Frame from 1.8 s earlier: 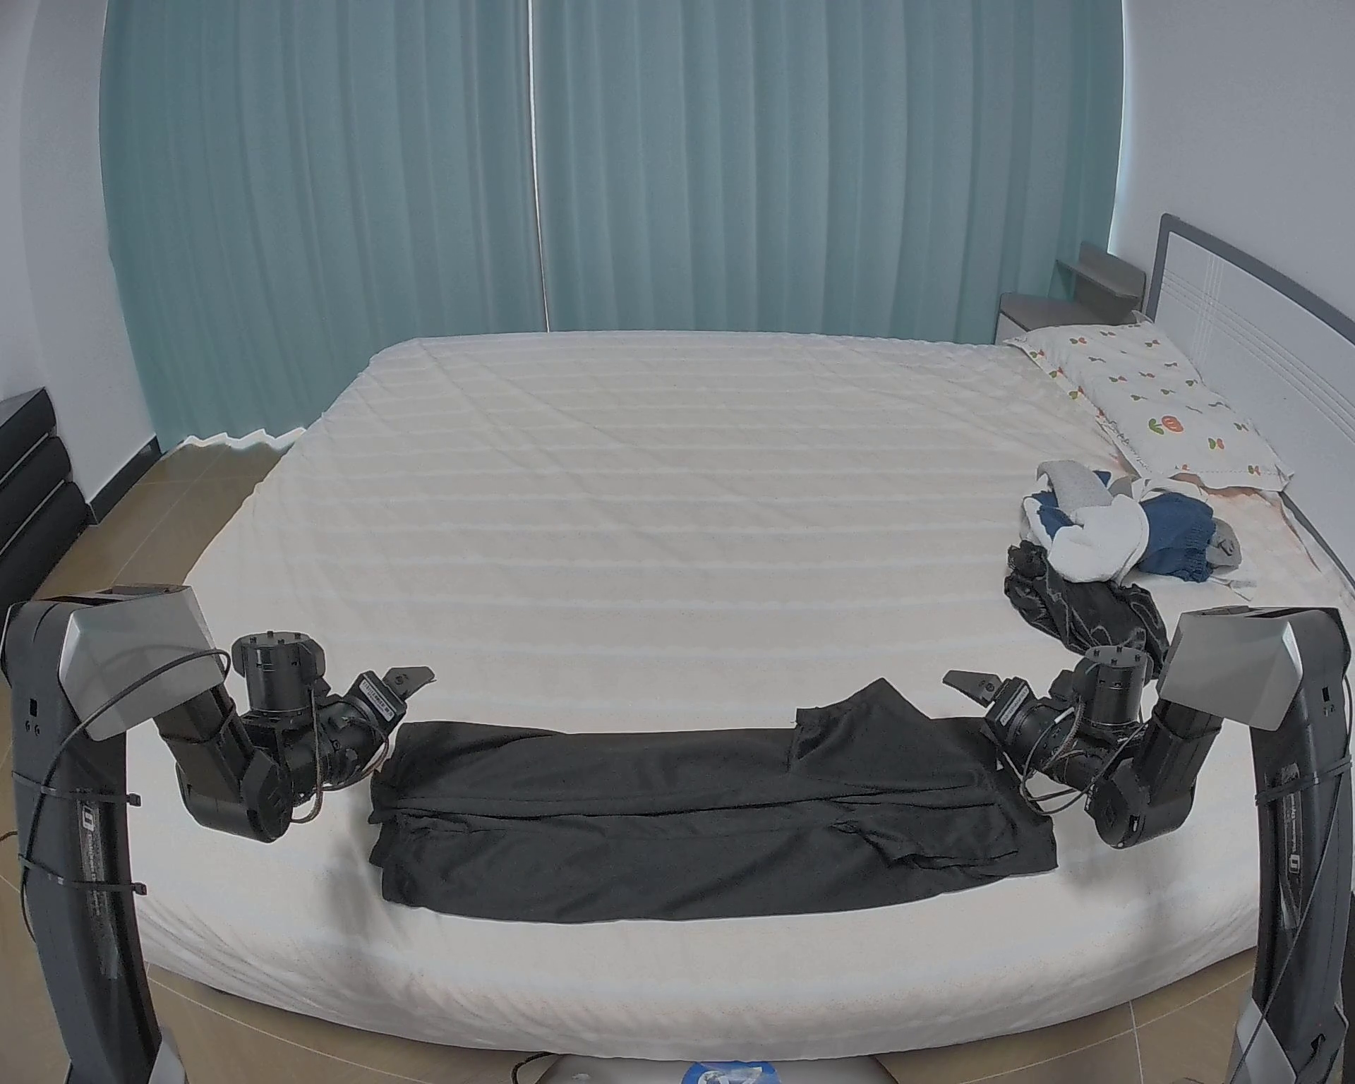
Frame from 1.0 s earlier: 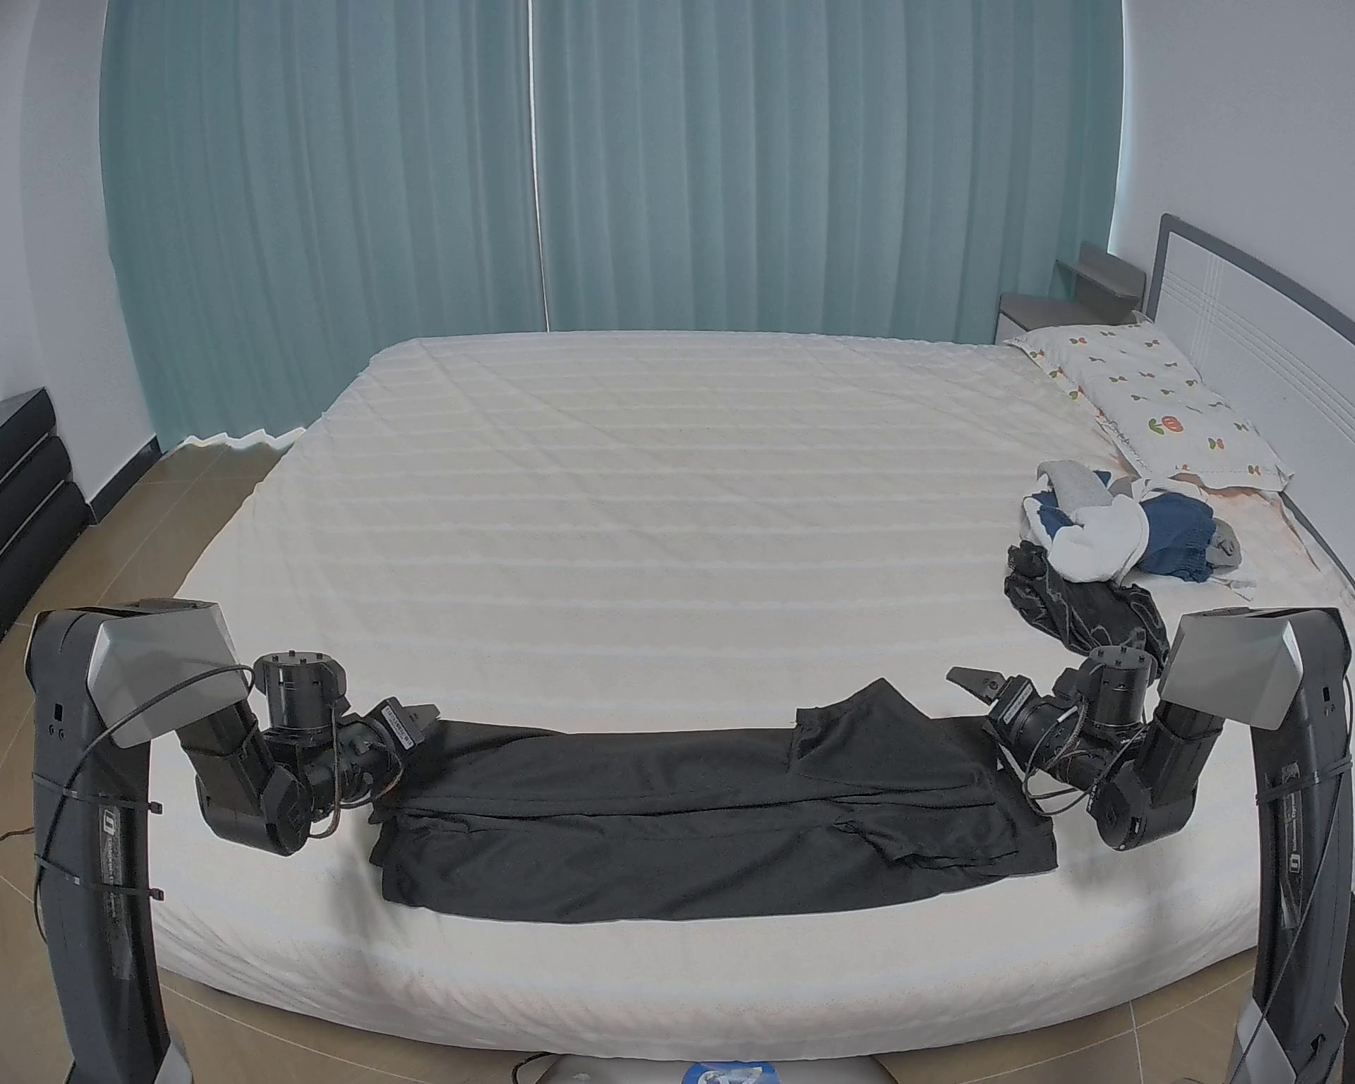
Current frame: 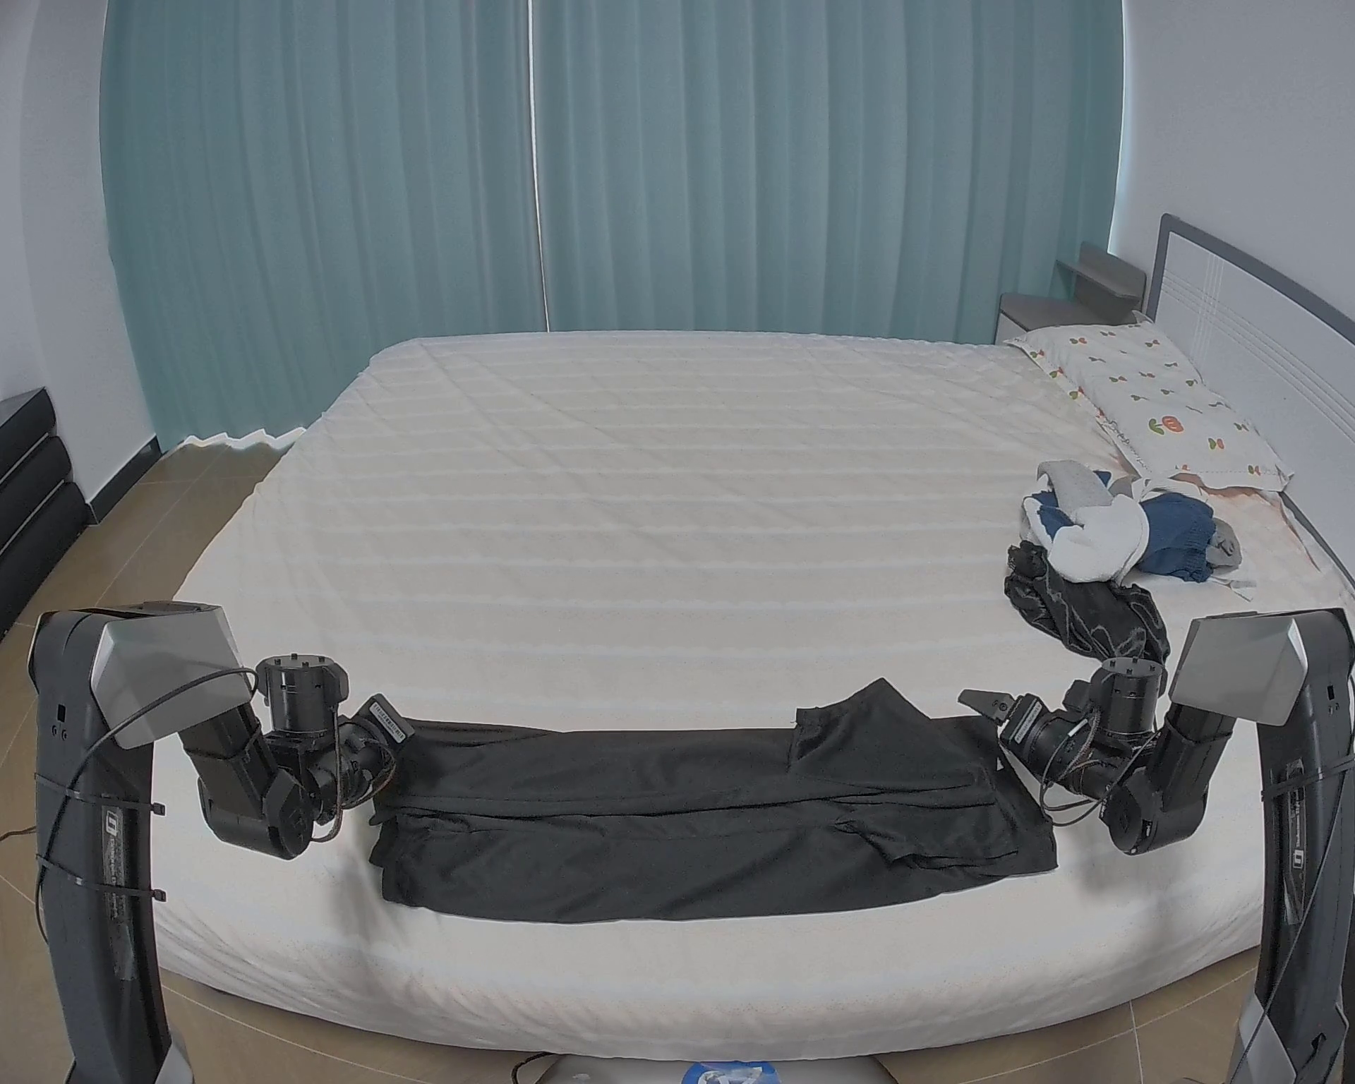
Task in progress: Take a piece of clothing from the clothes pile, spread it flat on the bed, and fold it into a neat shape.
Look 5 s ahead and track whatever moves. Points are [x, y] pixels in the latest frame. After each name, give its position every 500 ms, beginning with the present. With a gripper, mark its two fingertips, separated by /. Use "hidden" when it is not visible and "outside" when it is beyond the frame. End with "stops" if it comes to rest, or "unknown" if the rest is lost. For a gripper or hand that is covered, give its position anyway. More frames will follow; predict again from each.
robot's left gripper: [396, 727]/[399, 724] [393, 727]/[396, 724] [384, 723]/[387, 720] [379, 730]/[388, 721] [359, 753]/[410, 697] [356, 754]/[402, 695] stops
robot's right gripper: [965, 689]/[1005, 731] [985, 704]/[987, 707] [999, 690]/[1001, 692] [1003, 688]/[1005, 690] [990, 656]/[1029, 699] [939, 668]/[990, 703] [894, 673]/[951, 698] [934, 710]/[937, 711] [965, 719]/[968, 720] [966, 753]/[976, 755] [955, 705]/[1010, 743]

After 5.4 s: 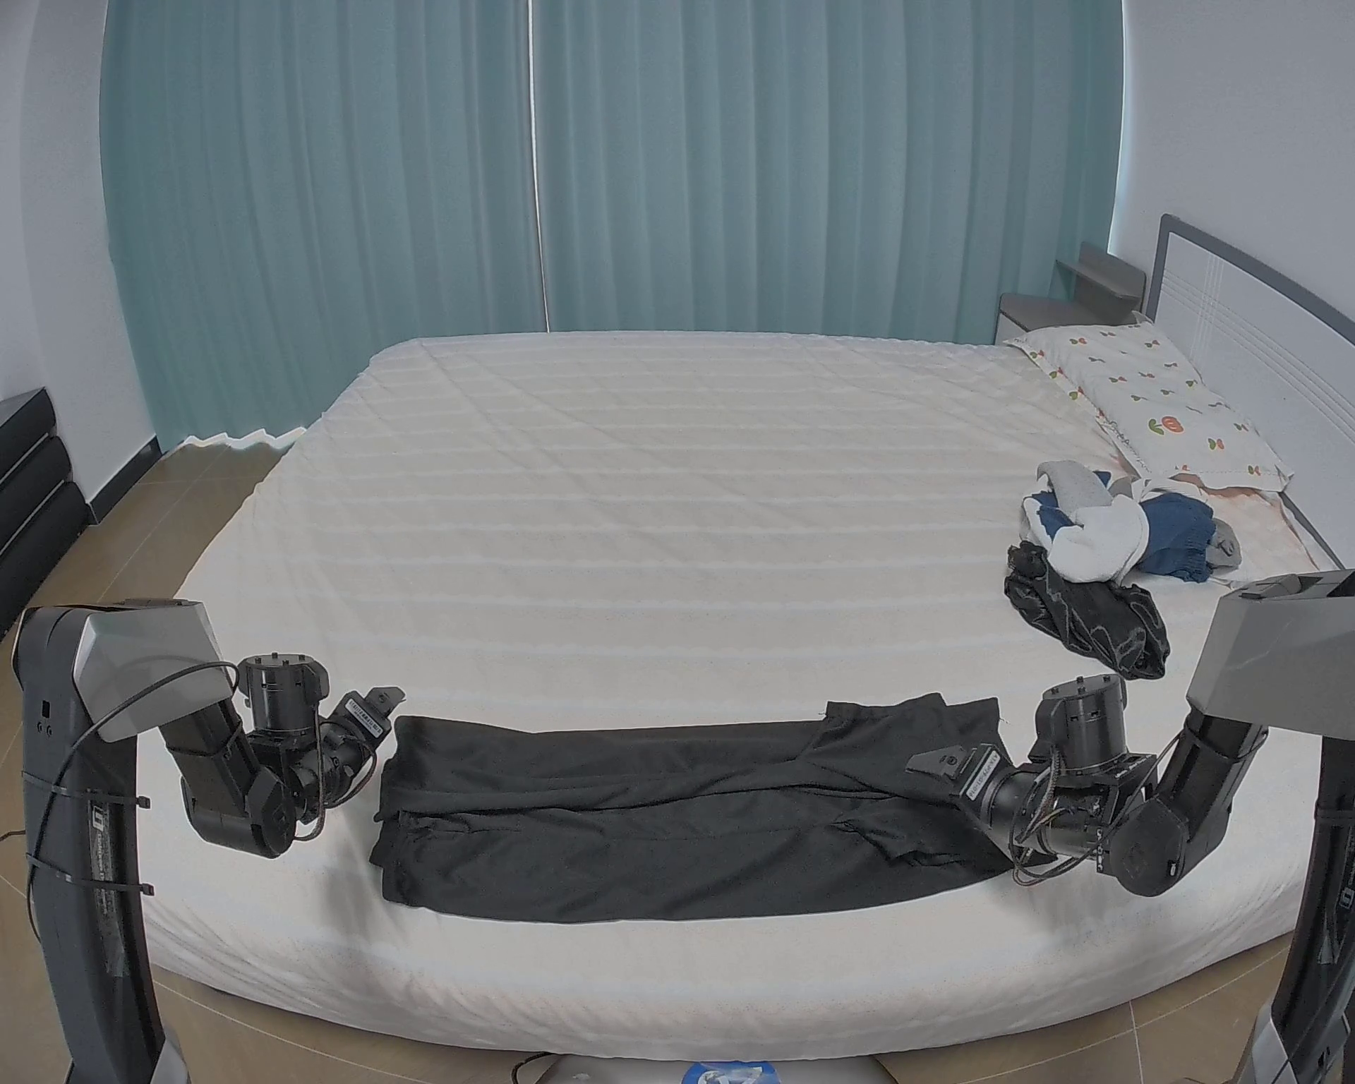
robot's left gripper: [353, 754]/[399, 694] [353, 754]/[399, 694] [353, 754]/[399, 694] [353, 754]/[400, 694] [358, 757]/[403, 697] [370, 734]/[420, 682] [407, 723]/[418, 715] [392, 725]/[400, 718] [366, 751]/[415, 695] stops
robot's right gripper: [916, 756]/[972, 813] [904, 750]/[963, 806] [940, 755]/[943, 758] [943, 759]/[948, 760] [928, 770]/[1001, 787] [991, 729]/[1028, 785] [1006, 744]/[1037, 803] [1007, 753]/[1040, 812] [932, 812]/[980, 863] [919, 804]/[964, 859] [916, 791]/[960, 849]

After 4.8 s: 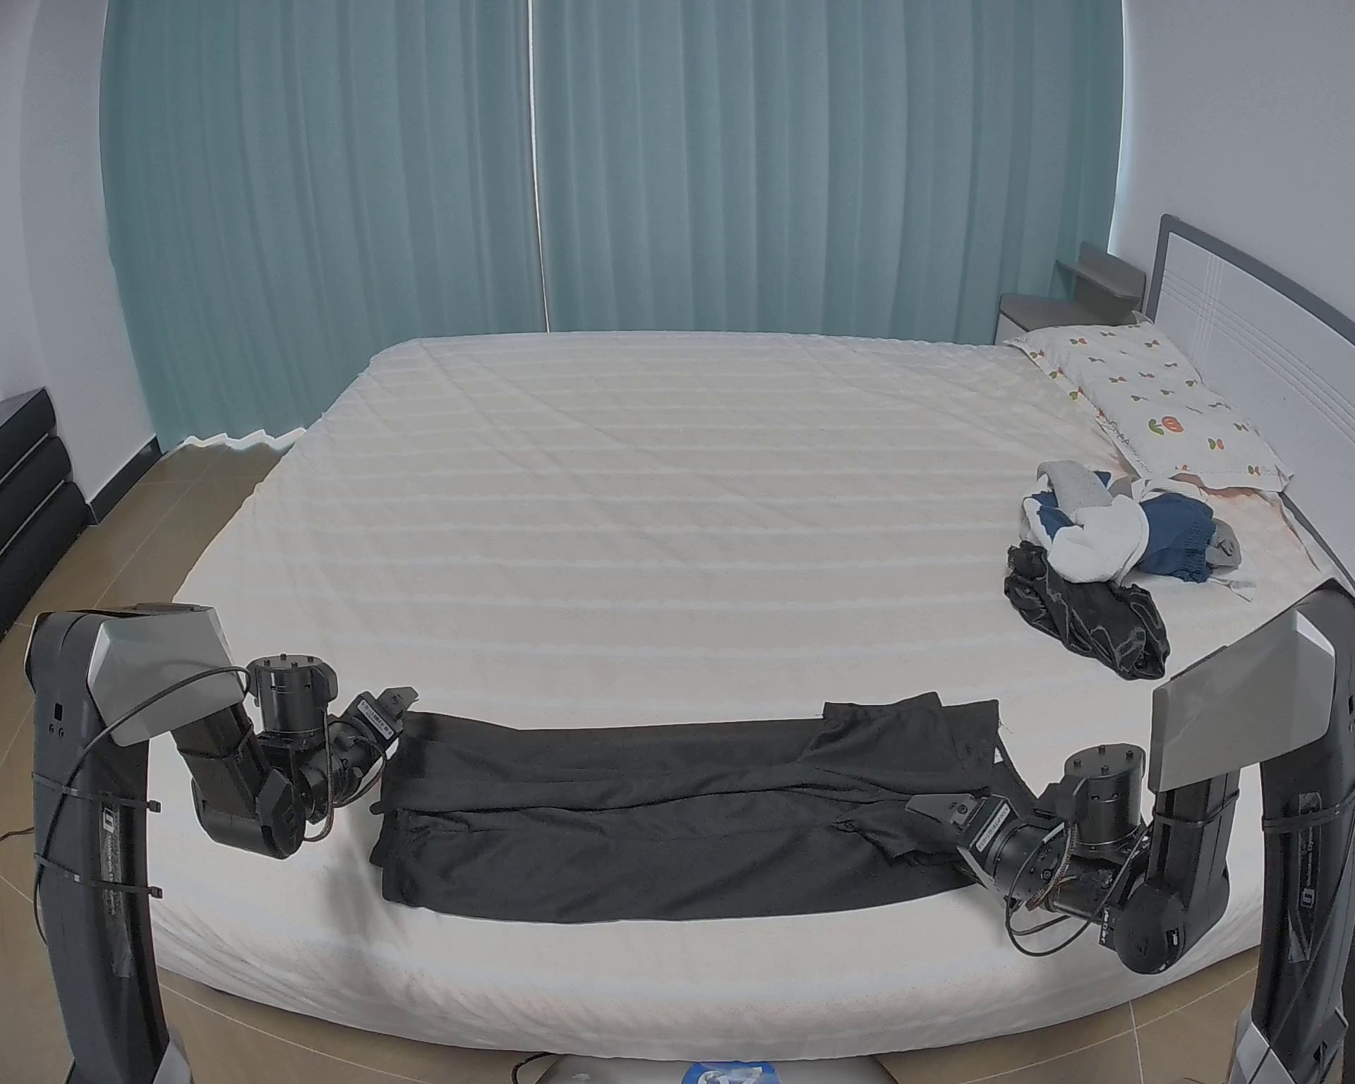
black T-shirt: [720, 813] [720, 813] [720, 813] [720, 813] [720, 813] [719, 800] [717, 784] stops
robot's left gripper: [363, 750]/[413, 693] [363, 750]/[413, 693] [363, 750]/[412, 694] [351, 759]/[399, 702] [357, 822]/[420, 786] [352, 860]/[417, 827] [370, 842]/[437, 814] [383, 833]/[387, 831] [364, 859]/[388, 851] [324, 798]/[392, 763] [355, 775]/[424, 742]
robot's right gripper: [915, 796]/[959, 854] [928, 814]/[943, 831] [936, 835]/[939, 838] [925, 819]/[982, 864] [1005, 750]/[1047, 807] [1023, 744]/[1058, 803] [1018, 754]/[1053, 812] stops

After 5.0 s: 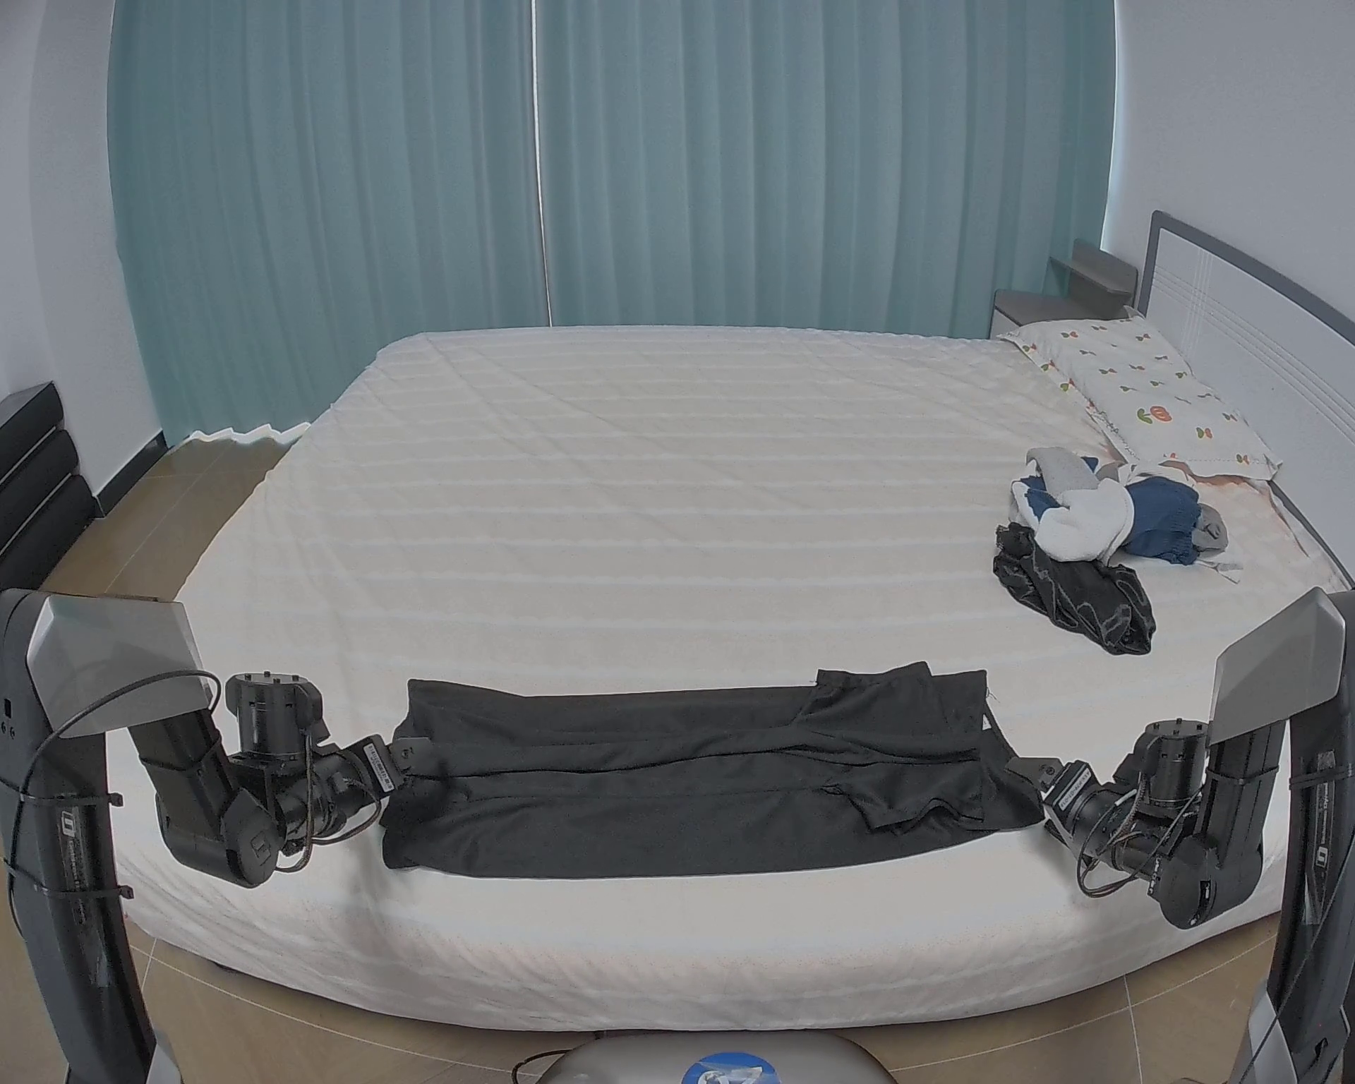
black T-shirt: [714, 777] [714, 777] [714, 777] [714, 777] [714, 777] [711, 773] [711, 773] [712, 783] [714, 803] stops
robot's left gripper: [358, 777]/[428, 744] [398, 782]/[402, 781] [374, 785]/[408, 773] [375, 789]/[450, 772] [402, 786]/[418, 783] [384, 771]/[388, 770] [357, 774]/[417, 759] [351, 782]/[412, 736] [343, 767]/[401, 716] [360, 723]/[418, 675] [389, 728]/[444, 692]
robot's right gripper: [1014, 759]/[1050, 816] [1014, 759]/[1050, 816] [1014, 759]/[1050, 816] [1014, 759]/[1050, 816] [1014, 759]/[1050, 816] [1014, 759]/[1050, 816] [1013, 759]/[1049, 816] [1029, 745]/[1062, 805] [1041, 734]/[1070, 797] [1035, 742]/[1066, 803] [1030, 747]/[1062, 808]

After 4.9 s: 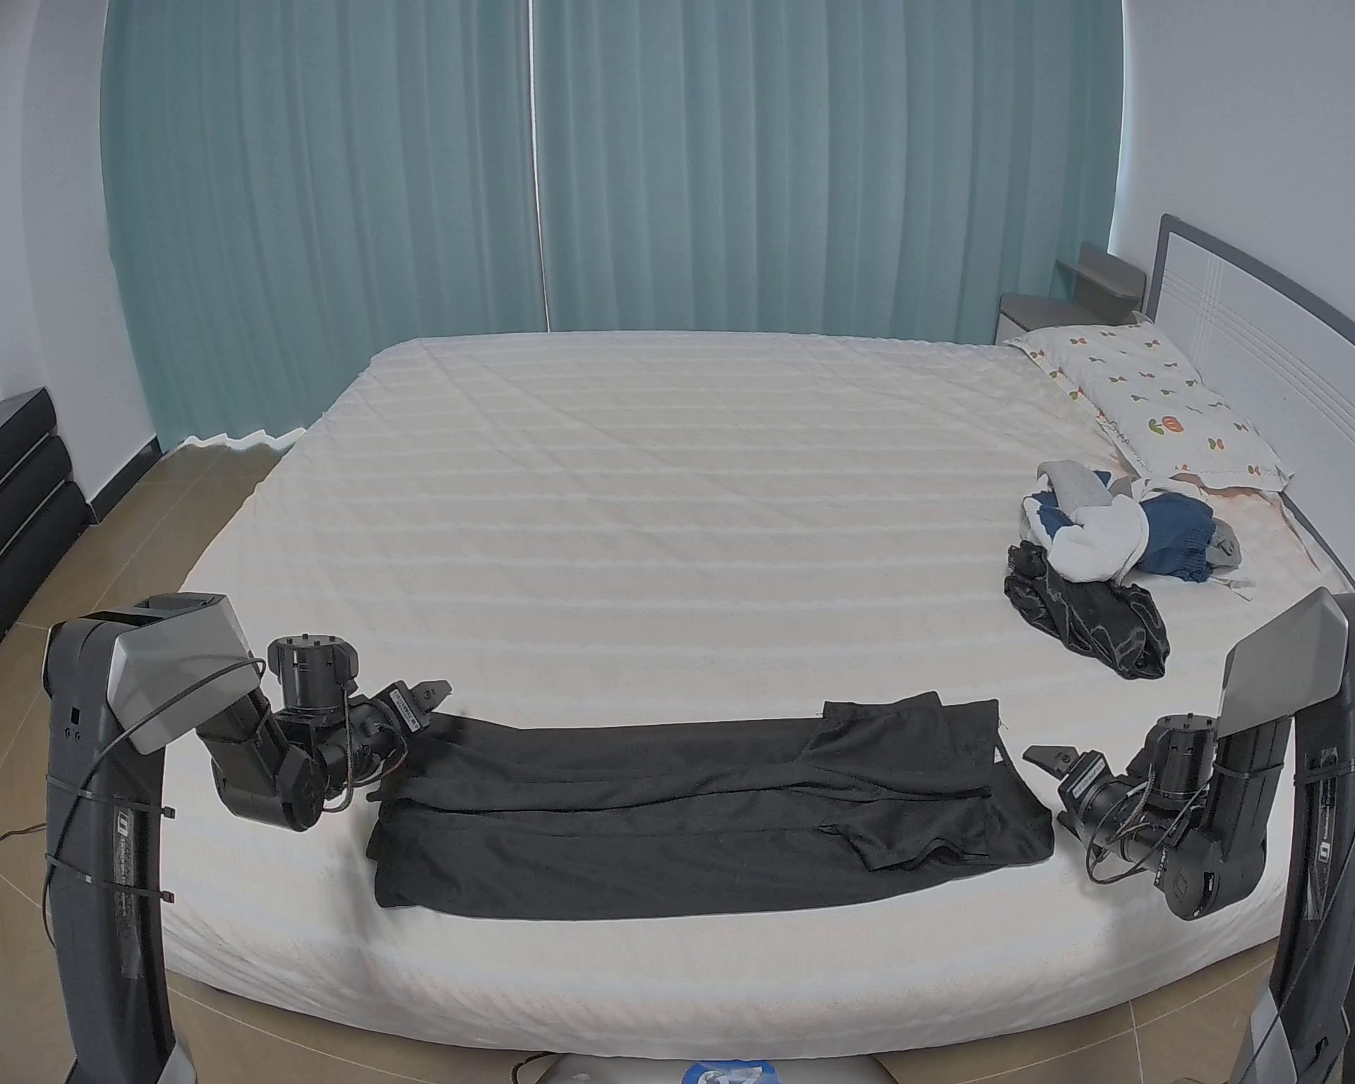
black T-shirt: [714, 813] [714, 811] [714, 812] [714, 813] [714, 813] [714, 813] [713, 813] [711, 804] [709, 780] [697, 774] [666, 773]
robot's left gripper: [385, 727]/[445, 686] [406, 708]/[409, 706] [380, 726]/[428, 689] [383, 755]/[443, 720] [377, 782]/[444, 761] [389, 795]/[460, 783] [424, 794]/[429, 793] [418, 790]/[423, 789] [412, 758]/[417, 757] [434, 743]/[439, 741] [456, 753]/[462, 752]

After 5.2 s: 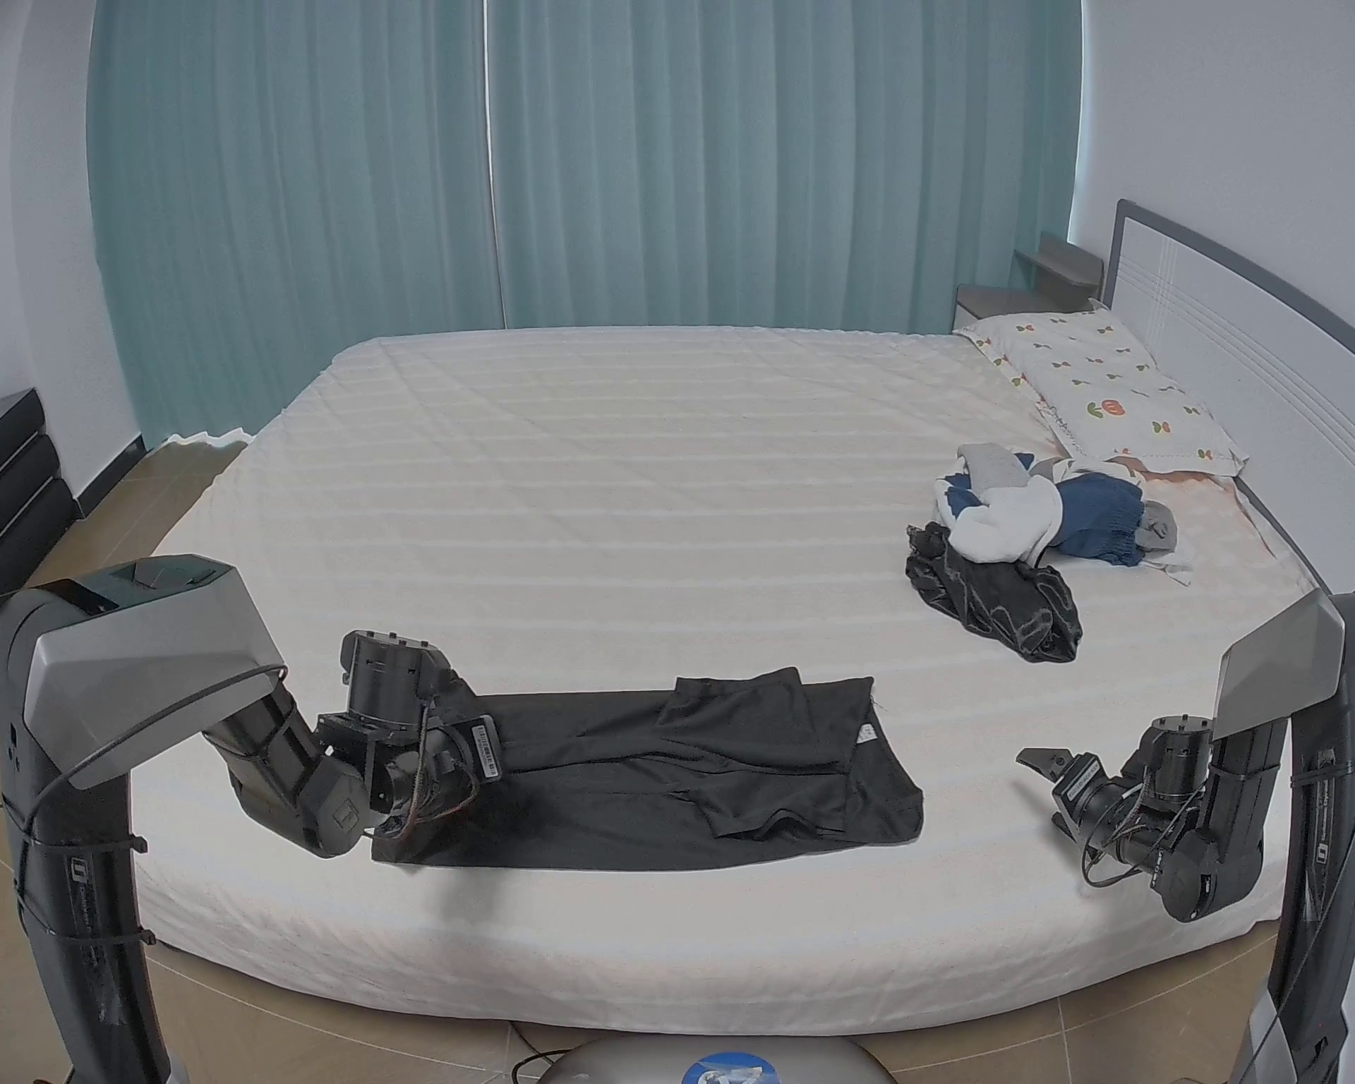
black T-shirt: [654, 773] [599, 769] [547, 769] [511, 779] [507, 777] [510, 773] [514, 752] [526, 743] [582, 745] [671, 749] [688, 758]
robot's left gripper: [475, 745]/[481, 743] [534, 723]/[541, 721] [598, 677]/[604, 674] [589, 698]/[625, 678] [539, 719]/[619, 662] [447, 769]/[511, 698] [440, 786]/[490, 705] [406, 780]/[449, 696] [380, 775]/[417, 690] stops
robot's right gripper: [1027, 749]/[1060, 809] [1026, 750]/[1059, 809] [1026, 750]/[1059, 809] [1024, 755]/[1059, 813] [1024, 756]/[1059, 814] [1024, 757]/[1059, 814] [1025, 756]/[1059, 814] [1020, 758]/[1059, 812] [890, 782]/[948, 818] [801, 780]/[875, 798] [802, 766]/[866, 772]

